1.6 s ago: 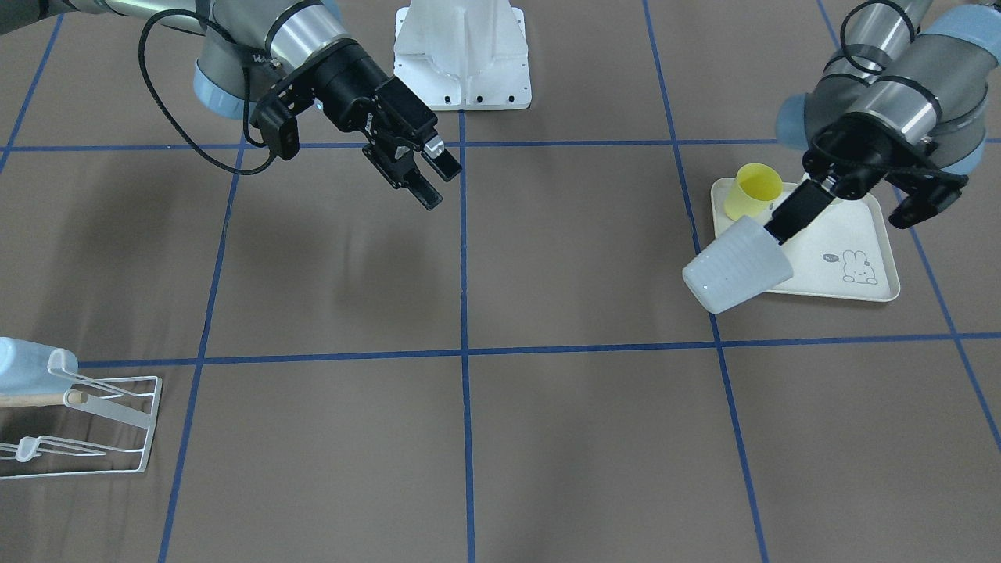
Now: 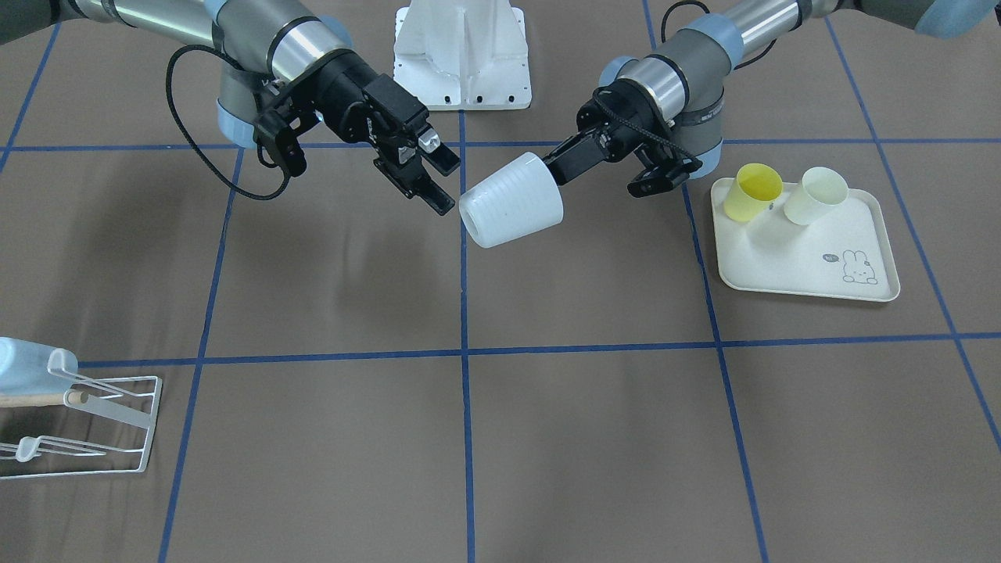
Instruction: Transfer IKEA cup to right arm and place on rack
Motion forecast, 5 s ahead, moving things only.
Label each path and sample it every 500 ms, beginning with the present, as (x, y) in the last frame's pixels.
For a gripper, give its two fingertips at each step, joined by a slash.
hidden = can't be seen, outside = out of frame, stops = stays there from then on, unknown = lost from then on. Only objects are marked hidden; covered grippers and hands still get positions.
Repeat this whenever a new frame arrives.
pale grey cup: (511, 200) (493, 193) (474, 185) (467, 181) (464, 178) (461, 175) (445, 183) (380, 238) (266, 343) (92, 427) hidden
robot's left gripper: (514, 204)/(514, 204) (497, 197)/(498, 197) (475, 188)/(476, 187) (468, 182)/(468, 182) (465, 179)/(465, 179) (464, 175)/(464, 175) (464, 177)/(478, 169) (475, 175)/(490, 150) (500, 199)/(490, 168) (538, 198)/(514, 164) (543, 198)/(518, 163)
robot's right gripper: (455, 171)/(449, 209) (453, 173)/(448, 211) (453, 174)/(447, 211) (454, 171)/(448, 209) (454, 170)/(448, 209) (458, 182)/(454, 210) (451, 186)/(447, 214) (405, 233)/(397, 260) (275, 354)/(242, 364) (57, 472)/(1, 465) outside

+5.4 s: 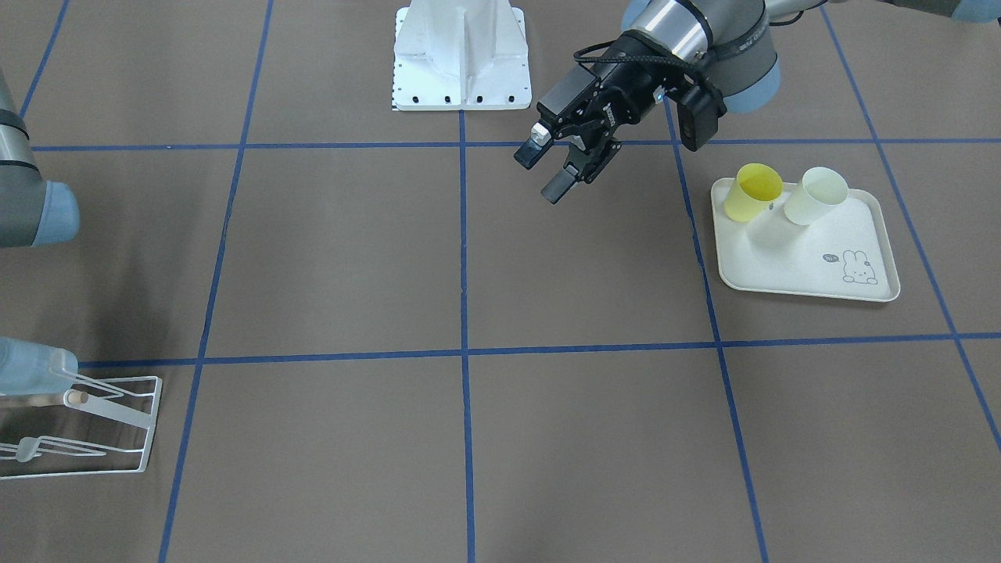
pale grey cup: hidden hidden hidden (6, 441) hidden hidden hidden hidden (8, 461) stops
robot's left gripper: (548, 201)/(524, 168) (550, 201)/(526, 169) (549, 200)/(525, 169) (547, 200)/(524, 168) (544, 198)/(520, 166) (543, 197)/(519, 165) (543, 197)/(519, 165) (544, 197)/(520, 165) (586, 188)/(554, 155) (705, 198)/(662, 167) (822, 200)/(769, 175)
robot's right gripper: outside outside outside (2, 458)/outside outside outside outside outside outside outside (101, 331)/(34, 352)

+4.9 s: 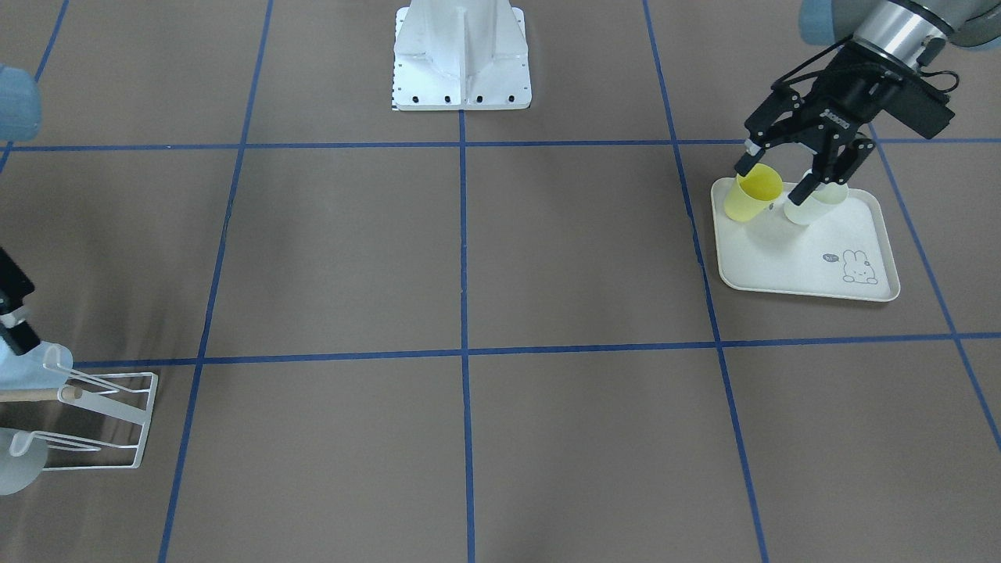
white cup: (815, 195) (815, 195) (815, 195) (815, 195) (815, 195) (815, 195) (815, 195) (829, 201) (848, 209) (867, 216) (809, 241)
robot's left gripper: (797, 202)/(746, 176) (861, 201)/(806, 177) (886, 203)/(832, 181) (894, 211)/(842, 188) (893, 209)/(841, 187) (888, 213)/(836, 191) (868, 219)/(822, 198) (842, 213)/(831, 208) (842, 198)/(840, 198) (894, 215)/(892, 214) (872, 257)/(871, 257)
robot's right gripper: (38, 347)/outside (212, 296)/(159, 315) (250, 275)/(201, 295) (256, 272)/(206, 293) (253, 274)/(204, 294) (251, 276)/(202, 297) (249, 277)/(200, 297) (249, 274)/(200, 295) (250, 270)/(201, 292) (252, 262)/(204, 286) (256, 261)/(212, 285)

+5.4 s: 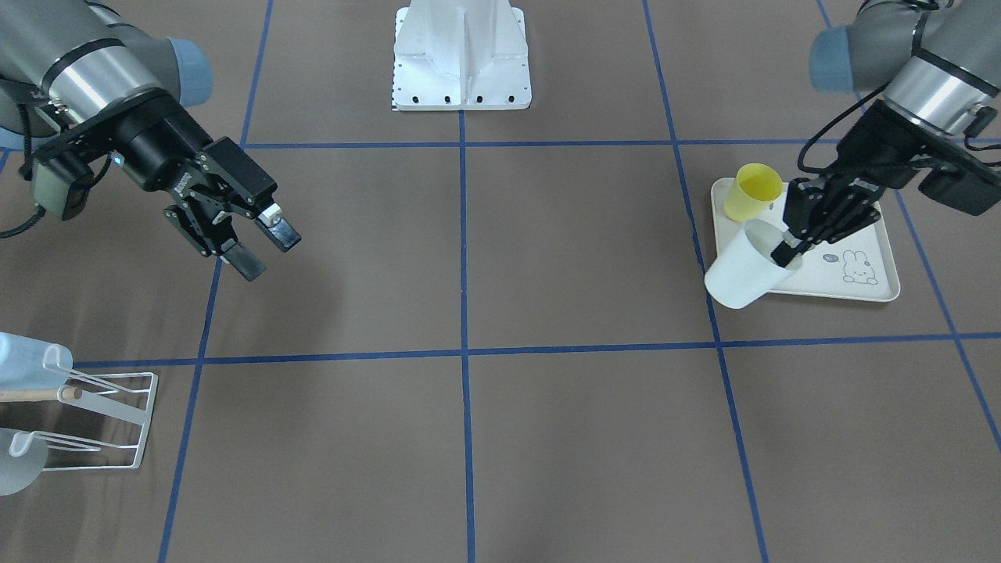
white cup: (751, 264) (665, 246) (595, 222) (537, 194) (491, 172) (475, 166) (459, 160) (438, 166) (410, 188) (381, 210) (323, 243)
robot's left gripper: (770, 263)/(768, 262) (674, 250)/(674, 250) (601, 220)/(601, 220) (520, 190)/(521, 189) (492, 180)/(493, 180) (473, 172)/(473, 171) (457, 165)/(458, 164) (451, 166)/(452, 165) (449, 169)/(458, 160) (461, 176)/(485, 145) (536, 206)/(549, 166)
robot's right gripper: (300, 244)/(268, 272) (347, 213)/(326, 247) (393, 173)/(382, 215) (433, 150)/(425, 195) (439, 148)/(431, 192) (443, 151)/(434, 194) (445, 151)/(436, 193) (449, 153)/(440, 192) (451, 162)/(443, 192) (421, 178)/(415, 210) (345, 254)/(327, 278)

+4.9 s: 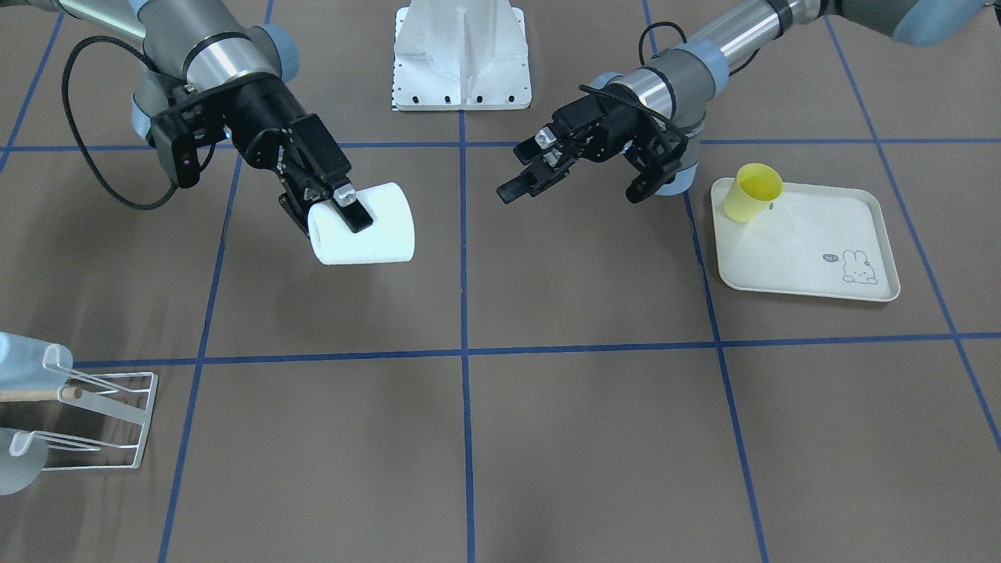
white cup: (361, 225) (234, 284) (108, 342) (67, 335) (27, 327) (27, 339) (28, 350) (60, 355) (83, 358) stops
robot's left gripper: (499, 195)/(516, 157) (641, 232)/(642, 192) (822, 247)/(801, 209) (875, 234)/(846, 199) (876, 231)/(847, 197) (877, 231)/(848, 197) (877, 231)/(847, 197) (877, 231)/(847, 197) (868, 232)/(839, 200) (833, 232)/(804, 201) (843, 258)/(805, 229)
robot's right gripper: (367, 227)/(355, 255) (279, 308)/(247, 322) (135, 350)/(82, 356) (47, 344)/outside (35, 337)/outside (44, 347)/outside (54, 360)/outside (63, 360)/outside (97, 335)/(14, 343) (105, 305)/(23, 319) (114, 273)/(37, 290)

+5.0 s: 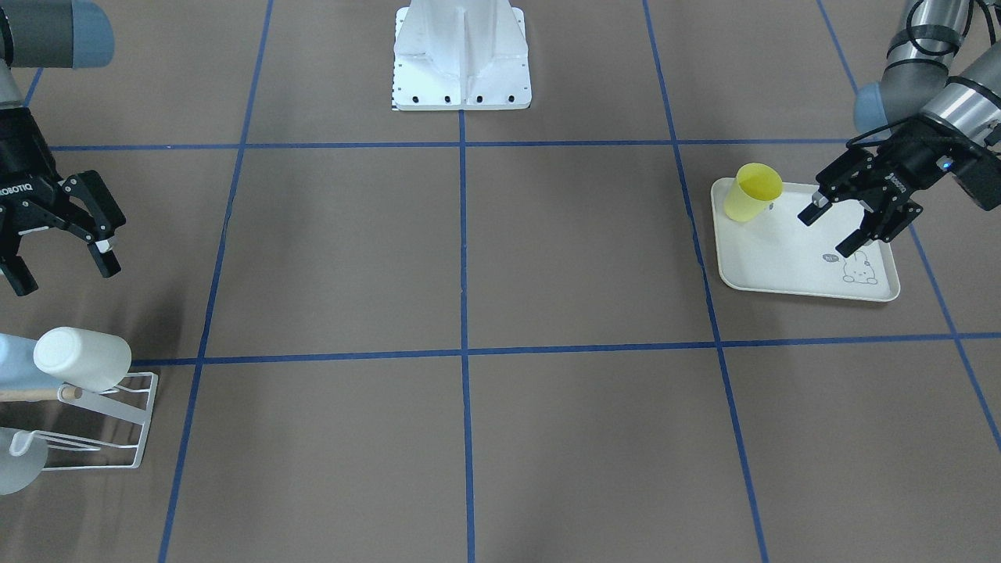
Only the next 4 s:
robot's left gripper: (842, 258)/(804, 229) (873, 252)/(820, 231) (853, 220)/(803, 202) (825, 197)/(779, 177) (810, 194)/(766, 174) (790, 192)/(760, 177) (773, 195)/(760, 188) (773, 196)/(772, 196) (788, 212)/(787, 211)
robot's right gripper: (113, 273)/(36, 290) (147, 252)/(81, 272) (184, 236)/(132, 257) (197, 228)/(147, 250) (199, 228)/(149, 250) (199, 230)/(150, 251) (199, 230)/(149, 252) (201, 229)/(151, 251) (209, 221)/(161, 245)

